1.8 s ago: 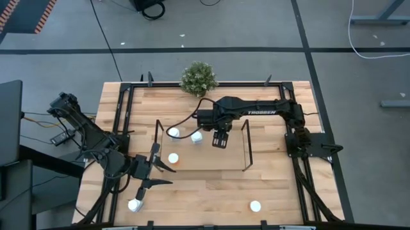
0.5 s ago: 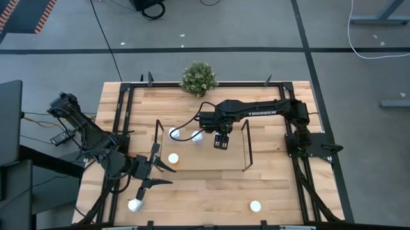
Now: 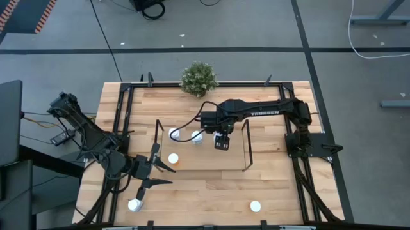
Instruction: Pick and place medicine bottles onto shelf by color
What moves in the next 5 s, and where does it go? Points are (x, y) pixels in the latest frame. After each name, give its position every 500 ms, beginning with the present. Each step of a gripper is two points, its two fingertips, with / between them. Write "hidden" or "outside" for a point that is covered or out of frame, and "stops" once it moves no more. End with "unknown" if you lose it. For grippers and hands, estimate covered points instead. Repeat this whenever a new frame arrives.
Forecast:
white medicine bottle: (135, 205) (135, 205) (135, 205) hidden hidden hidden hidden hidden hidden hidden (181, 195)
robot's left gripper: (176, 172)/(173, 183) (176, 172)/(173, 182) (175, 177)/(174, 187) (151, 197)/(153, 205) (128, 196)/(136, 206) (126, 198)/(136, 210) (129, 199)/(138, 209) (131, 201)/(137, 208) (136, 201)/(142, 209) (155, 195)/(159, 203) (176, 189)/(179, 196)
robot's right gripper: (221, 141)/(223, 130) (225, 156)/(225, 143) (228, 162)/(227, 148) (229, 162)/(227, 149) (229, 162)/(227, 149) (229, 162)/(227, 149) (228, 162)/(227, 148) (228, 162)/(227, 148) (229, 161)/(227, 148) (241, 164)/(240, 151) (245, 172)/(244, 158)

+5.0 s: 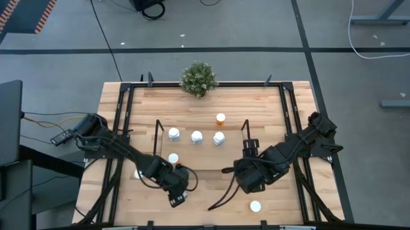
white medicine bottle: (181, 195) (192, 195) (201, 187) hidden hidden hidden (198, 159) (198, 159) (198, 159) (198, 159) hidden
robot's left gripper: (176, 189)/(179, 196) (186, 188)/(187, 196) (199, 181)/(200, 190) (205, 163)/(205, 172) (199, 152)/(200, 160) (199, 153)/(199, 165) (196, 146)/(197, 161) (193, 138)/(195, 153) (182, 129)/(185, 139) (173, 128)/(173, 136) (165, 126)/(165, 134)
robot's right gripper: (245, 172)/(244, 158) (245, 172)/(244, 158) (245, 172)/(244, 158) (249, 177)/(247, 164) (255, 186)/(253, 172) (255, 185)/(253, 171) (250, 180)/(248, 166) (234, 174)/(233, 161) (236, 176)/(234, 163) (217, 169)/(215, 156) (203, 166)/(201, 154)

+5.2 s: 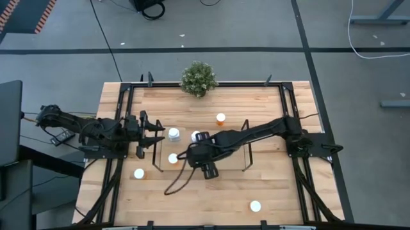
robot's right gripper: (201, 164)/(199, 152) (200, 165)/(197, 152) (203, 168)/(200, 155) (205, 165)/(202, 153) (205, 164)/(203, 155) (220, 161)/(218, 152) (220, 162)/(220, 153) (222, 168)/(222, 159) (232, 151)/(233, 142) (234, 149)/(234, 140) (234, 142)/(235, 133)

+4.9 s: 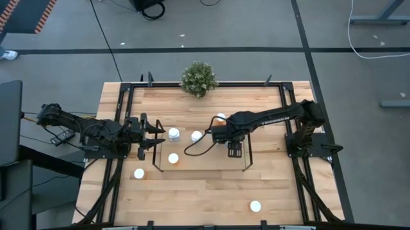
robot's right gripper: (233, 144)/(233, 135) (235, 143)/(235, 134) (233, 144)/(234, 132) (232, 142)/(233, 131) (217, 128)/(219, 116) (216, 125)/(218, 114) (217, 119)/(219, 108) (218, 122)/(220, 110) (219, 122)/(222, 111) (219, 121)/(221, 113) (219, 119)/(221, 110)

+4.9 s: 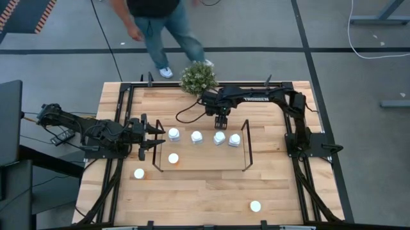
robot's right gripper: (220, 120)/(221, 112) (225, 119)/(227, 110) (233, 137)/(234, 127) (231, 138)/(232, 127) (231, 156)/(232, 145) (233, 168)/(233, 157) stops

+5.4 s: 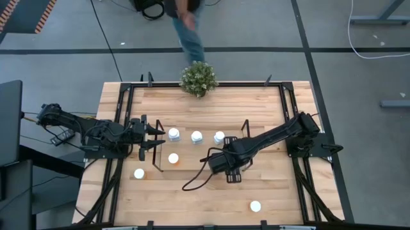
robot's right gripper: (229, 168)/(228, 155) (234, 153)/(233, 140) (239, 154)/(238, 141) (238, 153)/(238, 140) (240, 154)/(240, 141) (243, 154)/(242, 141) (240, 152)/(240, 141) (238, 146)/(238, 139) (235, 144)/(234, 135) (235, 145)/(233, 133) (223, 149)/(223, 134)

